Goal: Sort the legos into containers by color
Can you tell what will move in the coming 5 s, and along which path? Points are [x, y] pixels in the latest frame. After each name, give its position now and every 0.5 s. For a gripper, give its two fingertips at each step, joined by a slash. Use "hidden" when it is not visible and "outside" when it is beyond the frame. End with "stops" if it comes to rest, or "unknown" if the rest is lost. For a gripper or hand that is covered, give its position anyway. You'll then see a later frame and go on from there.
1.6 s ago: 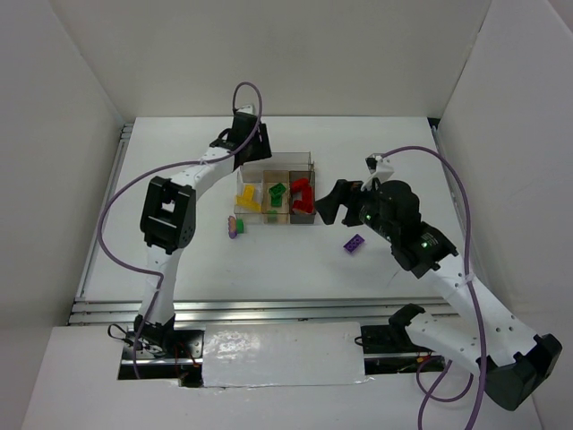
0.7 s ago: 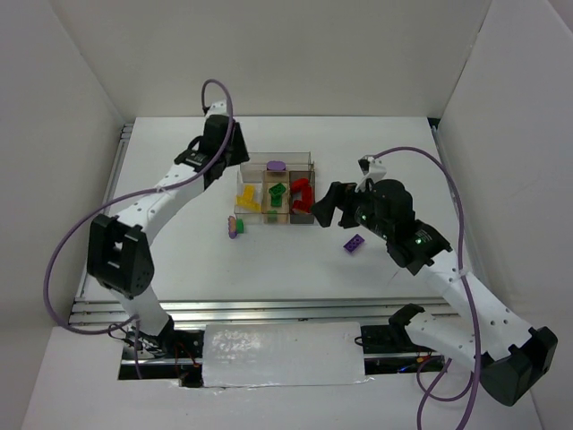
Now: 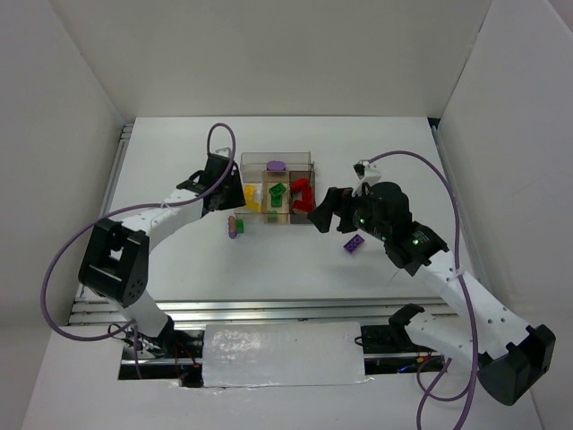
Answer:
purple rectangular lego: [354, 243] [354, 243] [354, 243] [354, 243] [354, 245] [345, 227] [304, 164] [292, 153] [298, 170] hidden hidden
robot's left gripper: [232, 203]/[244, 201] [242, 189]/[254, 187] [217, 188]/[240, 182] [214, 233]/[238, 230] [210, 240]/[235, 239] [208, 241]/[234, 240] [199, 237]/[227, 233] [203, 235]/[231, 231] [208, 239]/[236, 235] [216, 245]/[244, 242] [227, 228]/[251, 226]
robot's right gripper: [309, 214]/[334, 210] [309, 215]/[334, 211] [308, 215]/[334, 212] [336, 210]/[364, 221] [346, 234]/[369, 245] [350, 243]/[360, 248] [291, 146]/[301, 149] [287, 148]/[297, 149] [285, 151]/[309, 153] [276, 160]/[304, 158] [282, 201]/[309, 196]

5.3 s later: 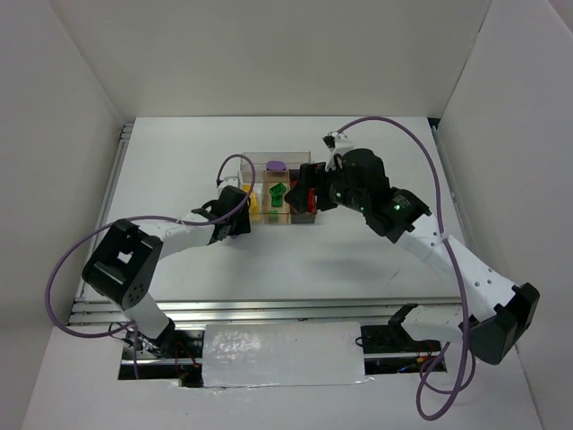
purple and pink lego: hidden hidden [242, 235] [249, 237] [253, 240] [282, 242] [288, 254] [273, 235] [259, 182] [258, 160] [256, 165]
small green lego: hidden hidden [249, 239] hidden hidden [287, 251] [295, 262] [297, 263] [298, 241] [306, 225] [305, 233]
robot's left gripper: [229, 226]/[245, 225] [227, 237]/[242, 236] [239, 239]/[252, 243] [252, 237]/[262, 247] [247, 234]/[267, 252] [269, 230]/[284, 250] [289, 252]/[292, 266] [286, 249]/[289, 257] [251, 184]/[258, 186] [251, 157]/[260, 156] [245, 150]/[260, 149]
robot's right gripper: [286, 197]/[312, 191] [288, 196]/[315, 189] [269, 219]/[291, 219] [249, 242]/[265, 241] [249, 247]/[256, 246] [288, 257]/[289, 247] [293, 265]/[291, 255] [291, 263]/[290, 254] [290, 246]/[292, 238] [306, 217]/[314, 215] [302, 229]/[309, 227]

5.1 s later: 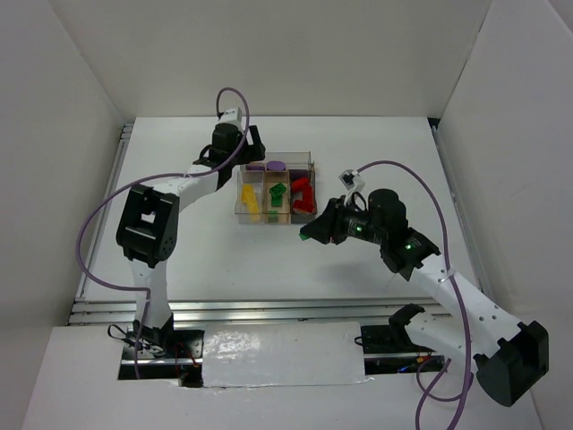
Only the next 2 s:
small green lego: [304, 235] [293, 218] [279, 205] stops
robot's left gripper: [240, 151]/[264, 148] [207, 138]/[235, 130] [170, 200]/[202, 192] [143, 213]/[178, 204] [101, 220]/[138, 205]
robot's right gripper: [301, 229]/[308, 227] [283, 198]/[292, 199] [267, 192]/[293, 194] [292, 173]/[325, 173] [402, 205]/[435, 209]

